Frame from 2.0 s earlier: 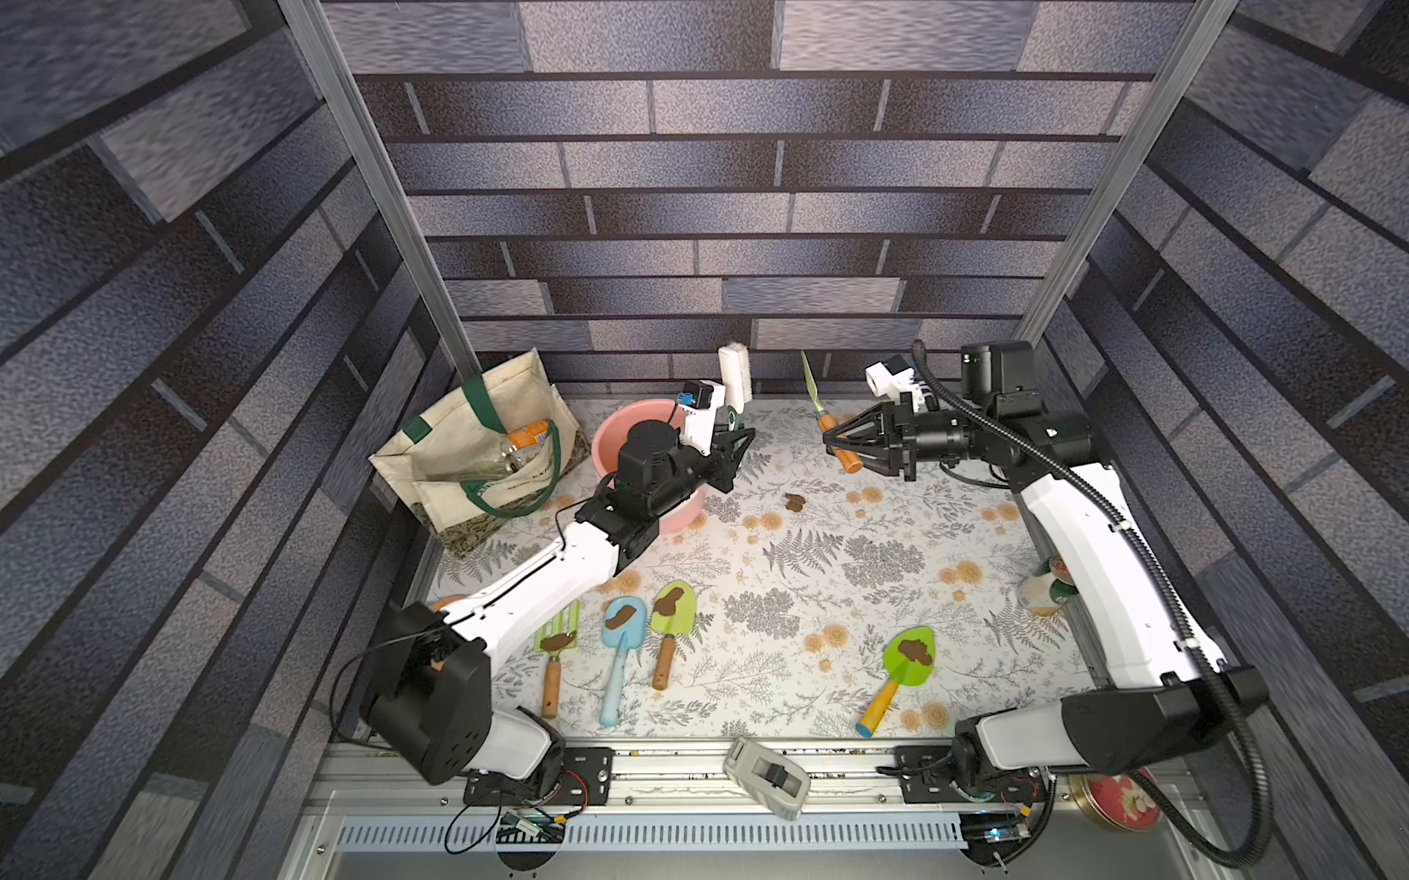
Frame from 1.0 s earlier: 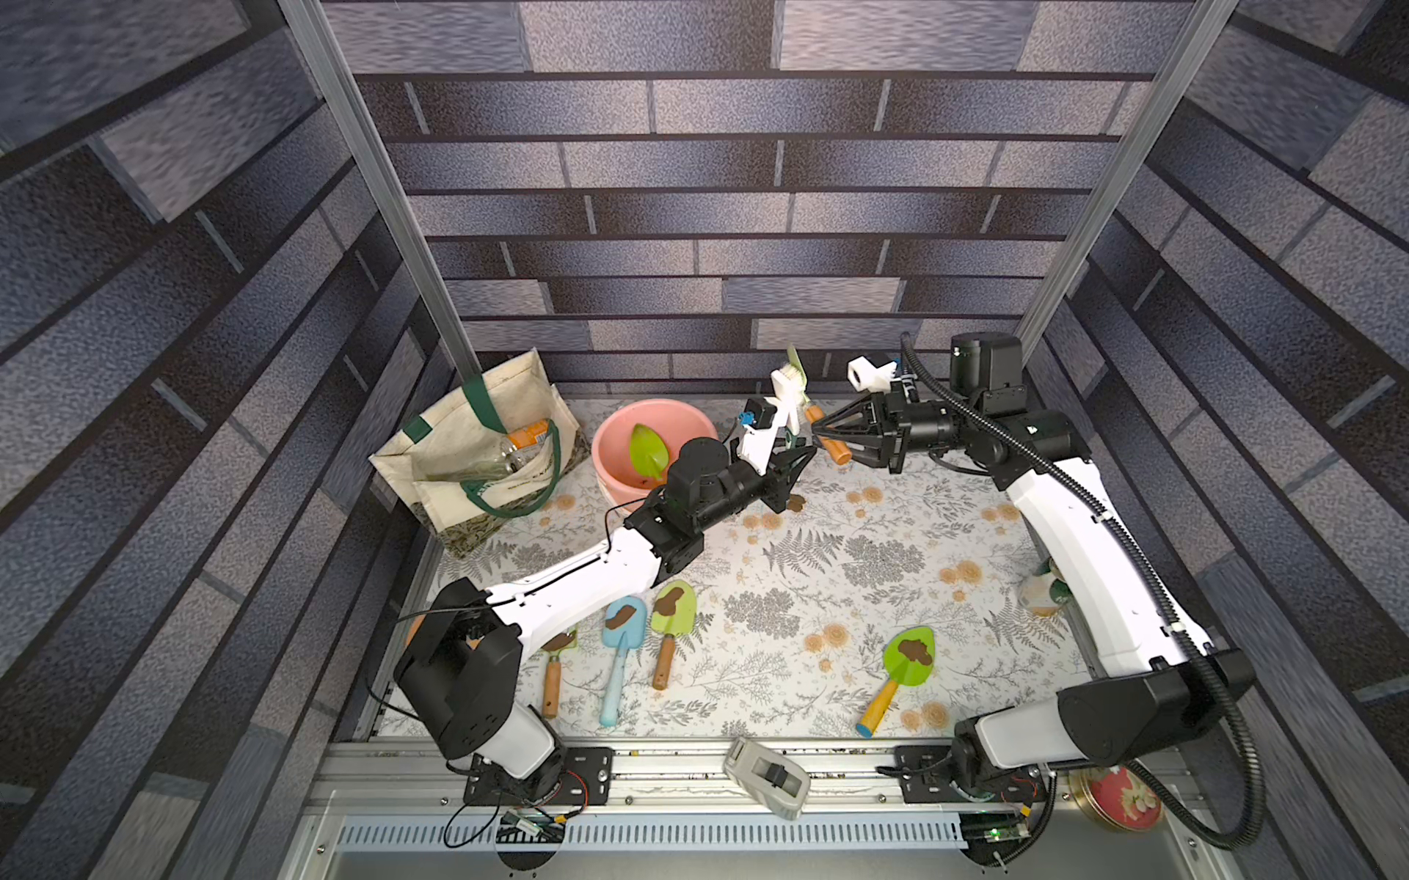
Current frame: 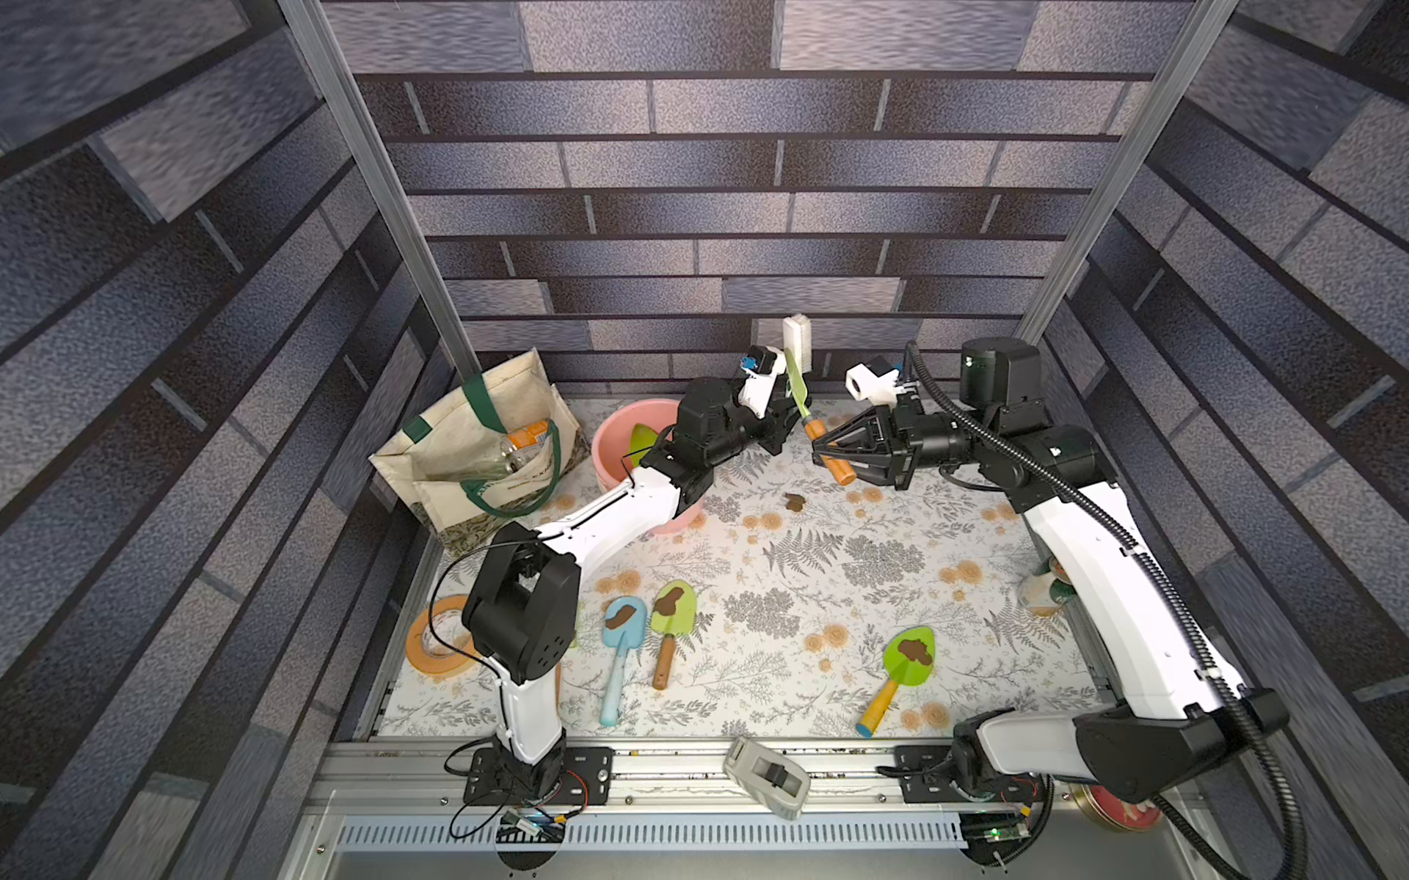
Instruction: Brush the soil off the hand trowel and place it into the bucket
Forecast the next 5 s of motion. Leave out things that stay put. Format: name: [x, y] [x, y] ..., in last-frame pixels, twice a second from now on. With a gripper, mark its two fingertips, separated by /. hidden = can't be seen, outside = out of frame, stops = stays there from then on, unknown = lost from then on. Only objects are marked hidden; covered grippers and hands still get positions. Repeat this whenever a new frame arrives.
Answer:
white cleaning brush: [795, 367] [687, 389] [629, 437] [584, 476] [584, 477] [585, 479] [597, 472] [690, 460] [753, 466] [766, 466] [766, 466]
green trowel with orange handle: [812, 418] [788, 352] [710, 391] [647, 426] [643, 444] [640, 462] stops
robot's left gripper: [799, 393]/[807, 399] [695, 422]/[706, 425] [625, 477]/[636, 480] [599, 499]/[611, 500] [600, 505]/[612, 506] [599, 504]/[610, 505] [614, 500]/[625, 500] [692, 485]/[702, 488] [760, 501]/[769, 506] stops
robot's right gripper: [816, 447]/[816, 456] [784, 385]/[786, 392] [686, 420]/[693, 423] [652, 456]/[662, 455] [649, 442]/[667, 439] [639, 433]/[660, 429] [669, 385]/[701, 380] [810, 483]/[857, 482] [895, 665]/[940, 685] [860, 693]/[899, 718] [872, 713]/[892, 729]

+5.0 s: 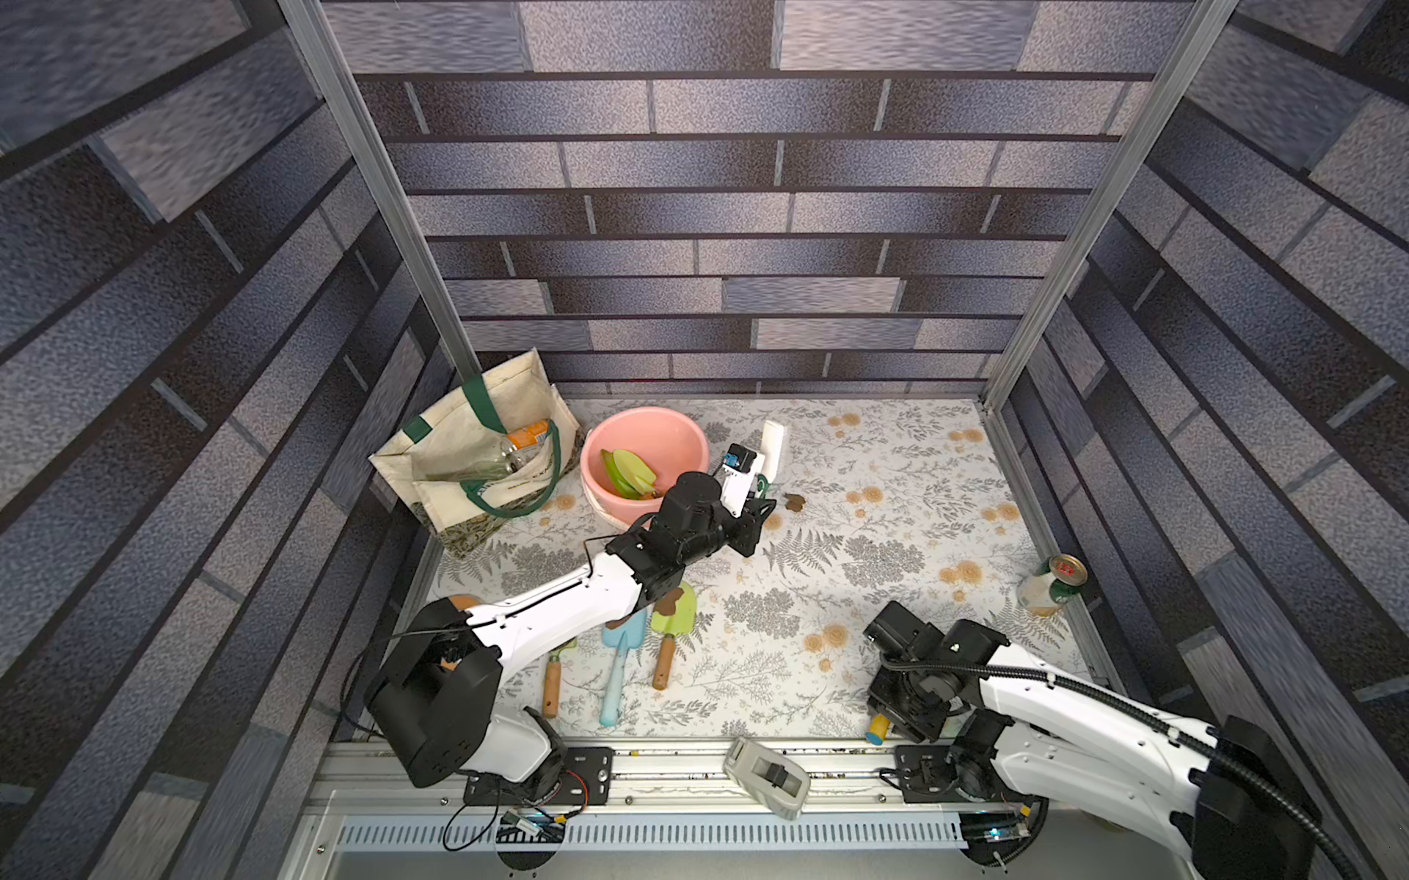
white cleaning brush: [766, 466] [756, 470] [724, 480] [729, 550] [756, 582] [772, 581] [765, 562] [757, 547] [762, 544] [784, 560] [788, 554]
green trowel with yellow handle: [898, 682] [876, 653] [804, 581] [808, 579] [819, 566] [828, 566] [832, 576] [832, 579] [833, 576] [838, 564] [841, 557]
brown soil clump: hidden hidden [779, 550] [779, 554] [787, 537] [793, 528] hidden hidden [737, 460] stops
robot's left gripper: [764, 498]/[773, 503] [759, 495]/[768, 500] [715, 521]/[725, 525] [717, 586]/[726, 591] [744, 612]/[752, 618] [762, 611]/[770, 618] [758, 594]/[767, 599] [747, 571]/[756, 575] [762, 577]/[771, 582] [777, 594]/[786, 598] [782, 588]/[791, 593]
robot's right gripper: [872, 713]/[892, 729] [870, 660]/[883, 665] [822, 611]/[832, 604] [833, 606]/[842, 597] [838, 592]/[847, 584] [845, 597]/[855, 590] [848, 601]/[858, 594] [851, 613]/[861, 606] [854, 600]/[865, 594] [850, 587]/[861, 580] [856, 584]/[867, 578]

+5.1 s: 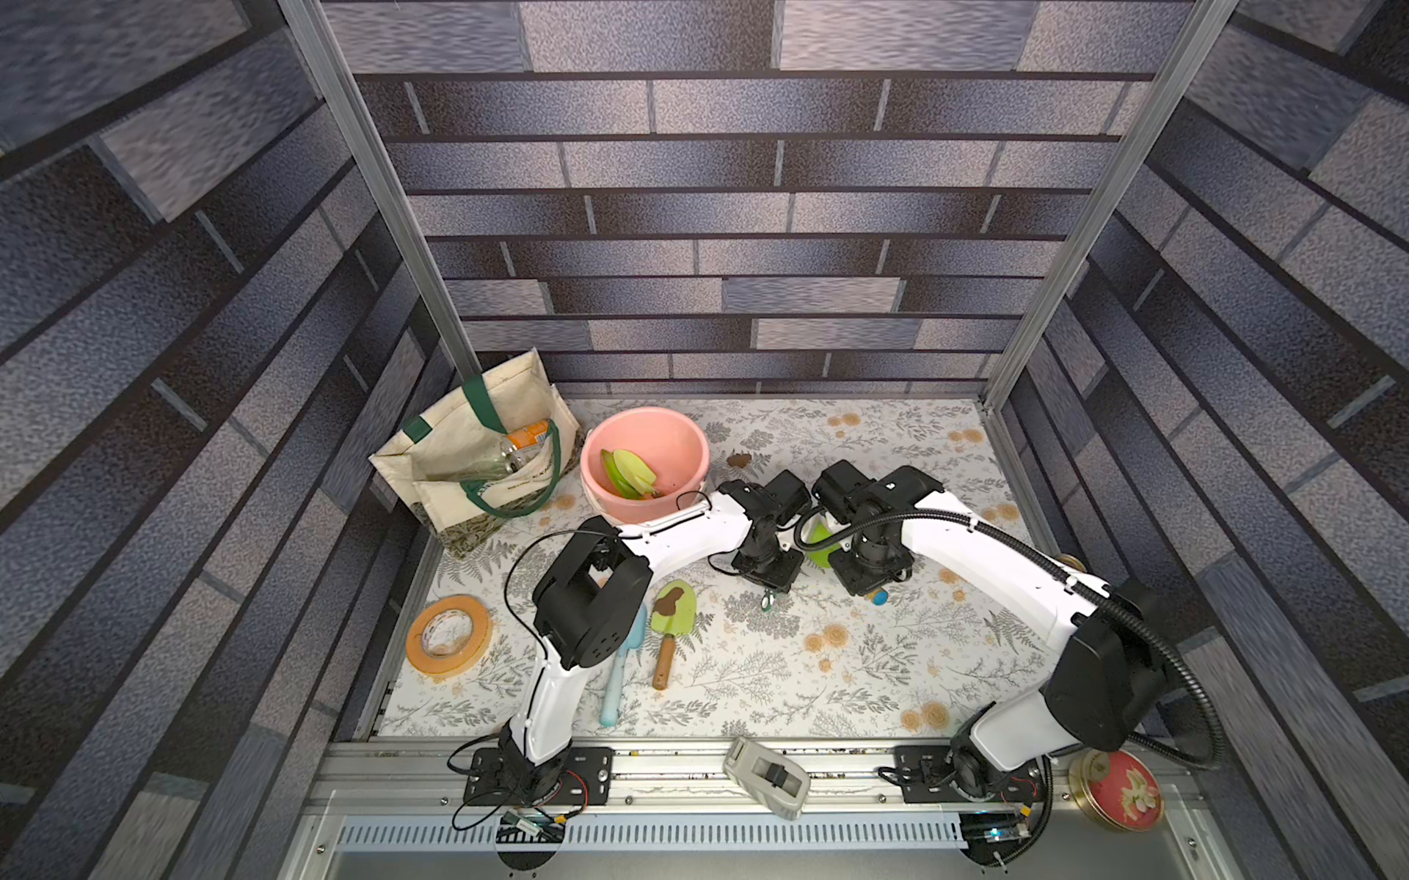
white cleaning brush: [788, 552] [757, 526] [746, 484] [755, 451] [765, 399] [786, 363] [799, 356] [815, 354] [797, 383] [810, 381] [823, 361]
green trowel with yellow handle: [841, 557] [839, 554] [812, 497] [798, 445] [814, 382] [821, 372] [837, 381] [841, 385] [830, 385] [845, 394] [850, 400]
robot's left gripper: [777, 585]/[786, 589] [747, 553]/[756, 556] [735, 523]/[744, 526] [762, 478]/[771, 482] [771, 423]/[780, 428] [801, 388]/[809, 394] [826, 377]/[834, 383] [831, 376]/[839, 381] [815, 417]/[822, 424] [831, 408]/[838, 415] [841, 389]/[847, 397]
robot's right gripper: [856, 586]/[868, 580] [855, 585]/[867, 580] [808, 512]/[816, 517] [792, 464]/[795, 474] [817, 380]/[816, 392] [822, 384]/[821, 396] [831, 401]/[830, 413] [834, 408]/[833, 420] [824, 406]/[824, 418] [834, 418]/[834, 429] [837, 428]/[836, 439]

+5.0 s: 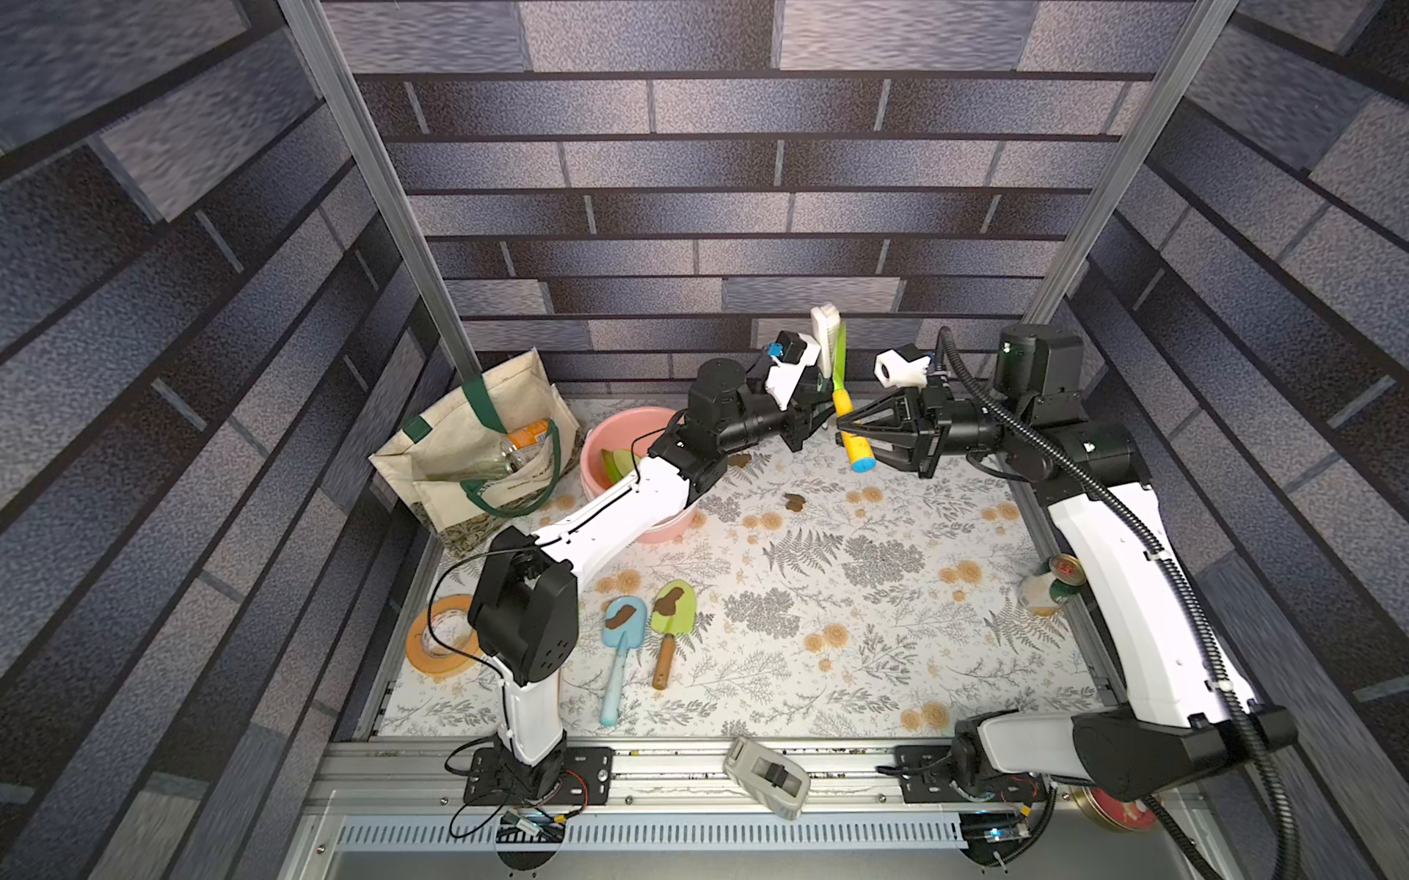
white cleaning brush: [823, 361] [771, 372] [645, 407] [557, 444] [559, 446] [559, 448] [548, 455] [559, 462] [544, 473] stops
green trowel with yellow handle: [850, 400] [839, 381] [724, 363] [638, 436] [637, 458] [632, 469] stops
robot's left gripper: [841, 389]/[847, 397] [778, 405]/[786, 409] [654, 439]/[665, 442] [579, 471]/[591, 471] [579, 474]/[591, 474] [580, 474]/[593, 474] [574, 483]/[586, 483] [585, 493]/[597, 494] [576, 499]/[588, 500] stops
robot's right gripper: [837, 428]/[836, 439] [826, 407]/[826, 417] [715, 405]/[721, 410] [647, 471]/[657, 470] [644, 454]/[661, 450] [630, 438]/[652, 431] [659, 481]/[688, 472] [665, 603]/[694, 594] [649, 659]/[679, 651] [664, 667]/[689, 660] [693, 666]/[706, 662]

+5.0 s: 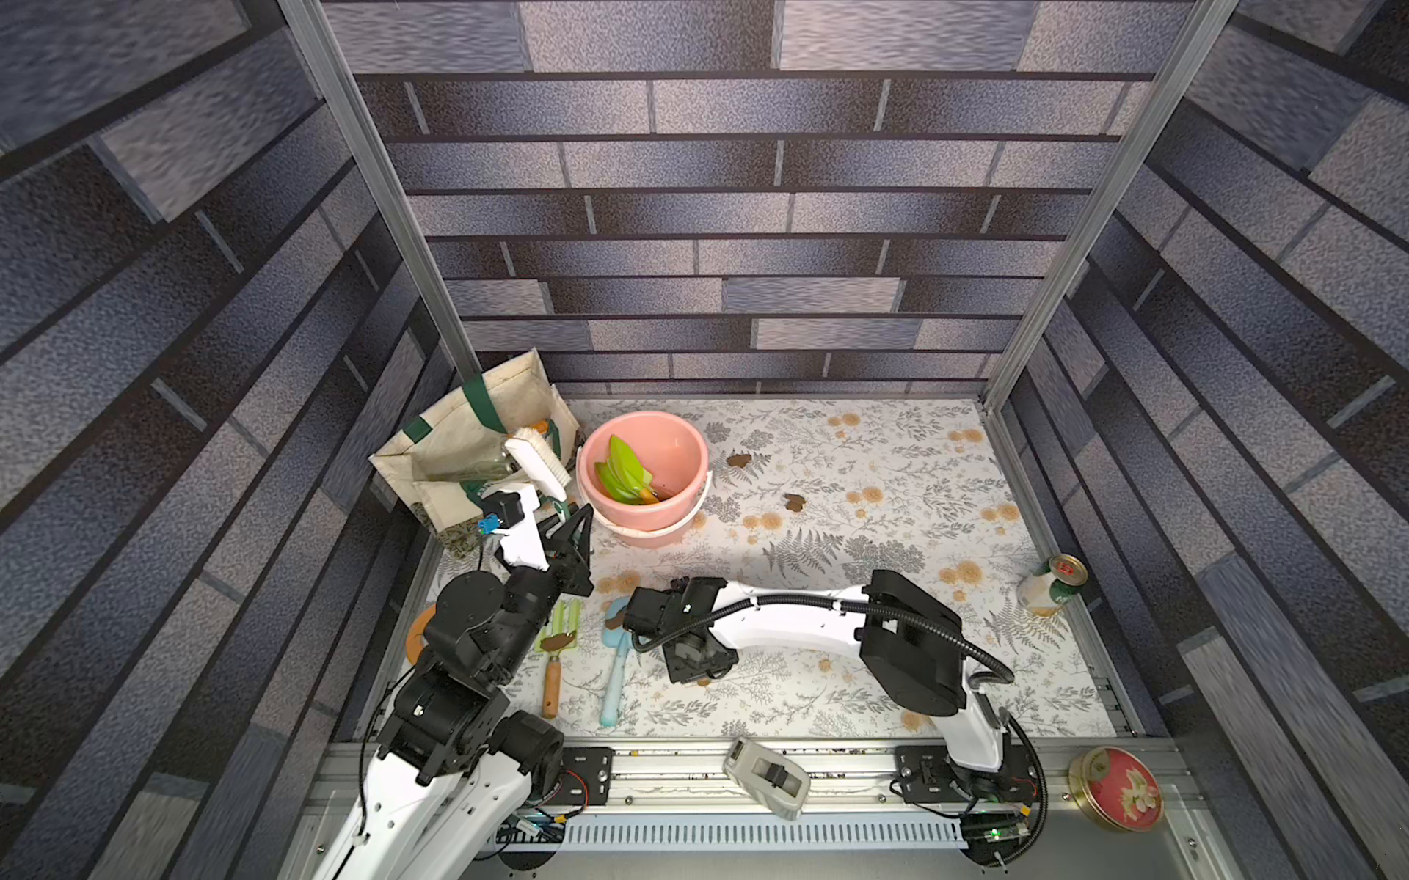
white cleaning brush: [546, 482] [618, 502] [690, 522] [763, 546] [779, 552] [790, 556] [784, 552] [774, 546] [769, 544] [785, 558] [798, 559]
light green trowel with wooden handle: [685, 631] [736, 593] [788, 555] [819, 531] [828, 534] [837, 538] [837, 544] [836, 550] [835, 553] [836, 547] [843, 543]
robot's left gripper: [582, 507]/[594, 508] [611, 501]/[623, 502] [709, 541]/[719, 546] [759, 568]/[768, 573] [771, 585]/[780, 589] [786, 582]/[795, 585] [785, 584]/[794, 587] [754, 555]/[763, 558] [770, 578]/[779, 581] [785, 592]/[794, 595] [799, 594]/[808, 597]
robot's right gripper: [694, 666]/[706, 662] [760, 603]/[772, 597] [826, 558]/[837, 550] [842, 551]/[852, 542] [850, 554]/[859, 545] [858, 556]/[868, 548] stops

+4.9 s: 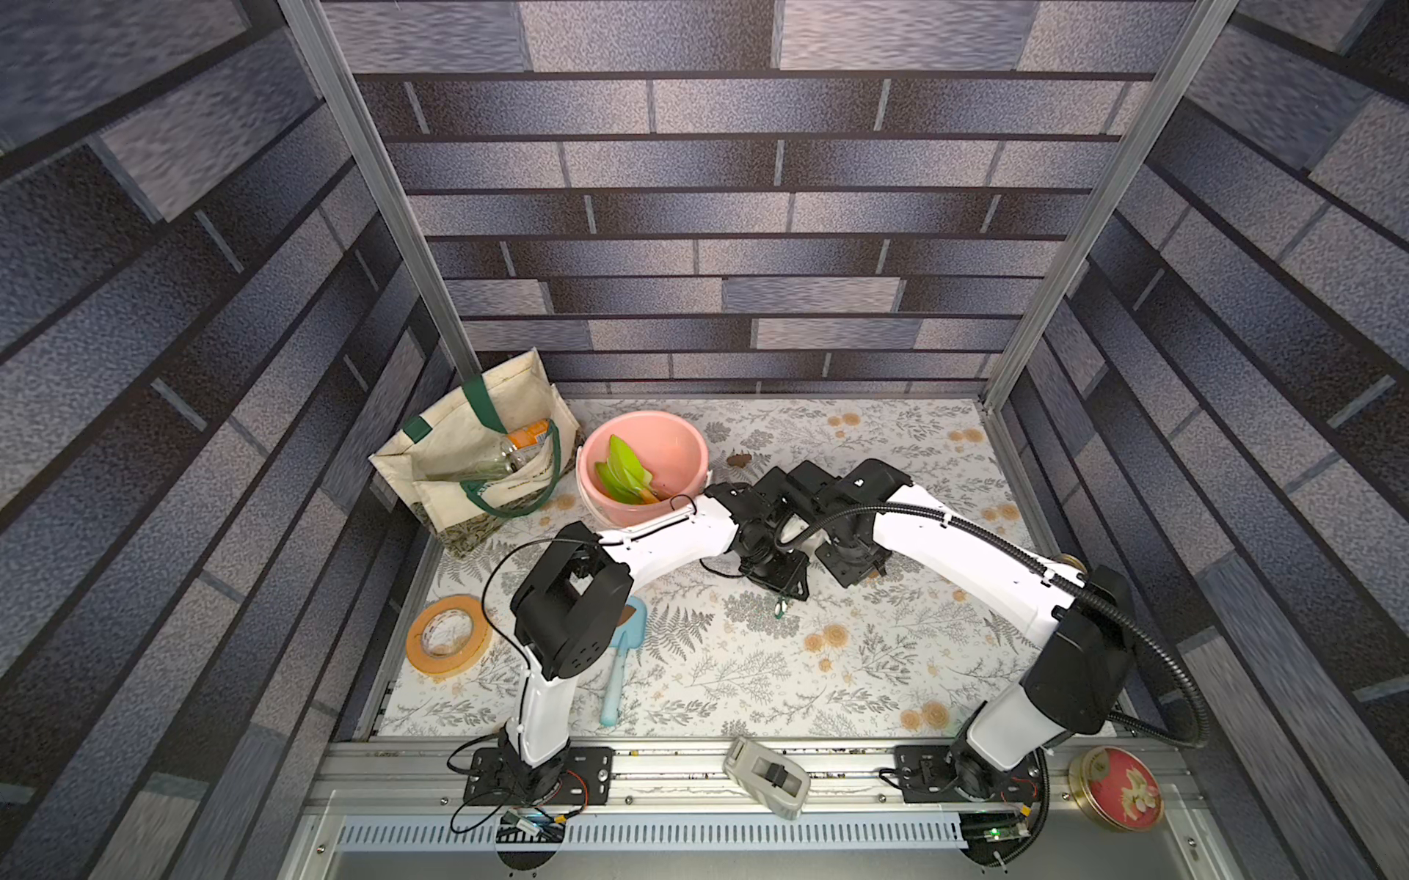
white cleaning brush: [799, 563] [795, 541] [775, 517] [790, 475] [805, 469] [807, 464] [817, 447] [817, 436] [817, 455] [828, 466] [839, 444]
light green trowel with wooden handle: [841, 543] [850, 541] [850, 524] [855, 485] [841, 471] [846, 455] [852, 447] [859, 444] [852, 449] [859, 451] [865, 454]
robot's left gripper: [799, 595]/[807, 599] [791, 569]/[799, 572] [767, 541]/[776, 544] [785, 510]/[794, 513] [819, 494]/[827, 498] [810, 500]/[819, 504] [835, 481]/[843, 484] [826, 466]/[834, 468] [828, 491]/[837, 495] [840, 499]/[849, 503] [847, 461]/[855, 465]
robot's right gripper: [856, 565]/[866, 557] [865, 566]/[875, 557] [867, 551]/[880, 547] [842, 497]/[848, 506] [842, 475]/[843, 487] [848, 461]/[848, 473] [855, 456]/[854, 469] [860, 461]/[860, 474] [855, 462]/[855, 474] [860, 465]/[860, 477] [866, 468]/[866, 480]

